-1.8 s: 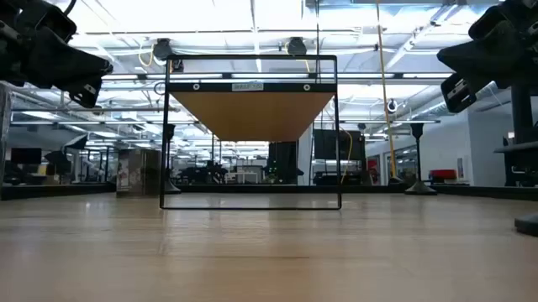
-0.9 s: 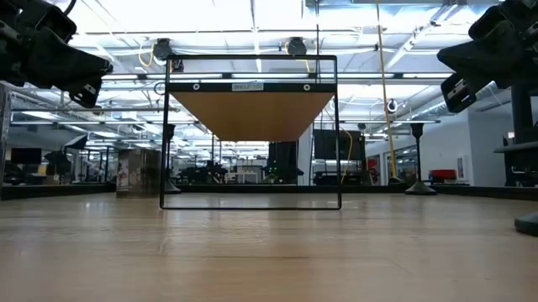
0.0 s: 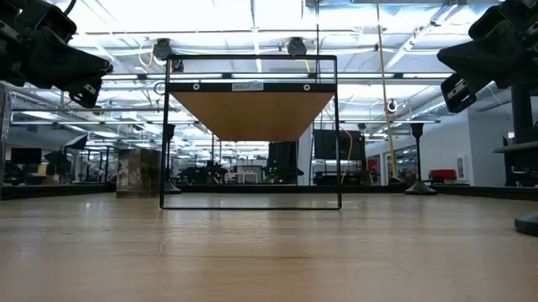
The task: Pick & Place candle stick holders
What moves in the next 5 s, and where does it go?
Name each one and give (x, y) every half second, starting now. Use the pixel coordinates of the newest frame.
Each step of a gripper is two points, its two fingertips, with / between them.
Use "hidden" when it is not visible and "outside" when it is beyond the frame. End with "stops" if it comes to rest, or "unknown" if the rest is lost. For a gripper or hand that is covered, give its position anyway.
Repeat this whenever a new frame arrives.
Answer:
robot's left gripper: (111, 69)/(107, 66) (111, 69)/(107, 66) (118, 71)/(115, 69) (123, 14)/(121, 9) (135, 27)/(135, 23) (160, 28)/(162, 26) (179, 73)/(181, 71) (176, 97)/(179, 95) stops
robot's right gripper: (438, 73)/(438, 73) (428, 75)/(428, 75) (428, 76)/(427, 76) (425, 77)/(425, 77) (416, 72)/(416, 72) (416, 66)/(416, 66) stops

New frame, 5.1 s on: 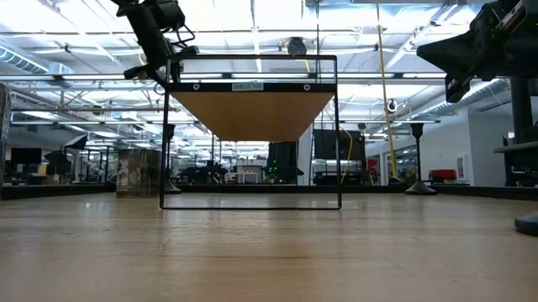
robot's left gripper: (175, 96)/(180, 94) (171, 98)/(182, 94) (170, 98)/(183, 94) (147, 103)/(161, 101) (124, 104)/(141, 105) (118, 137)/(137, 139) (115, 155)/(134, 156) (118, 162)/(138, 162) (120, 163)/(139, 162) (120, 170)/(139, 170) (122, 169)/(125, 169)

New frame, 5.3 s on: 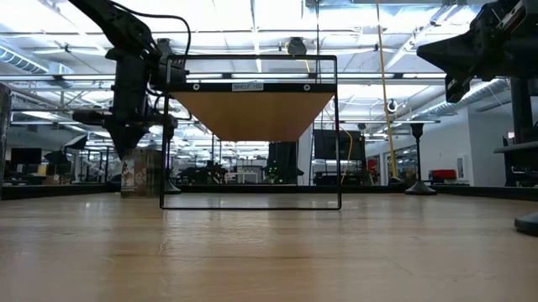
grey patterned candle holder: (143, 174) (147, 162) (162, 118) (185, 60) (209, 46) (221, 38) (229, 29) (230, 23) (232, 19) stops
robot's left gripper: (122, 170)/(123, 170) (127, 152)/(127, 152) (138, 119)/(138, 119) (165, 61)/(165, 61) (190, 50)/(190, 50) (205, 43)/(205, 43) (207, 36)/(207, 36) (207, 30)/(207, 30) (207, 29)/(207, 29) (214, 24)/(214, 24) (213, 24)/(213, 24)
robot's right gripper: (416, 66)/(416, 66) (416, 66)/(416, 66) (416, 66)/(416, 66) (416, 66)/(416, 66) (420, 34)/(420, 35) (425, 11)/(425, 11) outside outside outside outside/(248, 10) (215, 8)/(229, 21)

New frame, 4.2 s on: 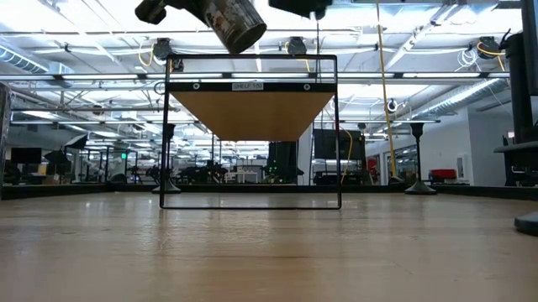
grey patterned candle holder: (234, 18) (235, 18) (236, 17) (236, 17) (236, 17) (237, 19) (241, 18) (249, 20) (272, 40) (283, 57) (282, 49)
robot's left gripper: (211, 26)/(211, 26) (214, 23)/(214, 23) (213, 24)/(213, 24) (213, 24)/(213, 24) (212, 26)/(214, 23) (211, 26)/(217, 19) (212, 10)/(218, 3) (188, 27)/(195, 21) (178, 36)/(184, 32) (173, 48)/(180, 45) (170, 52)/(177, 49)
robot's right gripper: outside/(267, 2) outside/(238, 14) (215, 6)/(230, 19) (215, 5)/(229, 17) (215, 3)/(229, 19) (216, 7)/(230, 24) (218, 9)/(233, 25) (227, 9)/(242, 27) (248, 35)/(261, 51) (257, 57)/(268, 75) (253, 48)/(265, 67)

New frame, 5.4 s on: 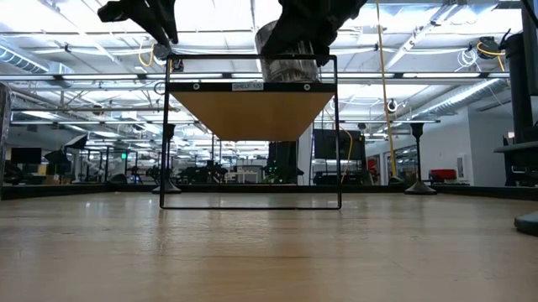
robot's left gripper: (170, 49)/(177, 45) (170, 49)/(177, 45) (170, 49)/(177, 45) (169, 47)/(176, 43) (164, 38)/(169, 32) (121, 7)/outside (100, 20)/(101, 8) (45, 55)/(43, 45) (7, 79)/outside outside outside
robot's right gripper: (258, 54)/(271, 74) (258, 55)/(272, 75) (268, 25)/(280, 48) outside/(299, 12) (317, 5)/(318, 8) outside outside outside outside stops

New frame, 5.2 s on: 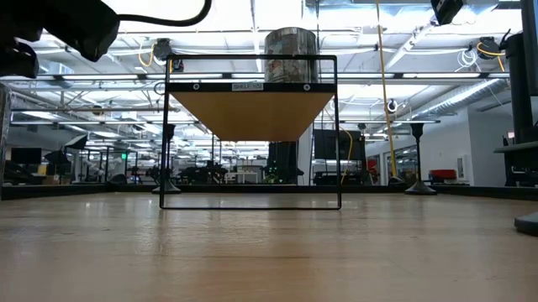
orange-labelled glass candle holder: (1, 144) hidden (12, 80) (29, 23) hidden hidden hidden (195, 15) (209, 30) (224, 45) (222, 53)
robot's left gripper: outside outside outside outside outside outside outside (169, 19)/(169, 19) (184, 41)/(184, 41) (199, 50)/(199, 50) (201, 57)/(201, 57)
robot's right gripper: outside outside outside outside outside outside outside outside outside (423, 3)/(423, 3) (423, 3)/(423, 3)

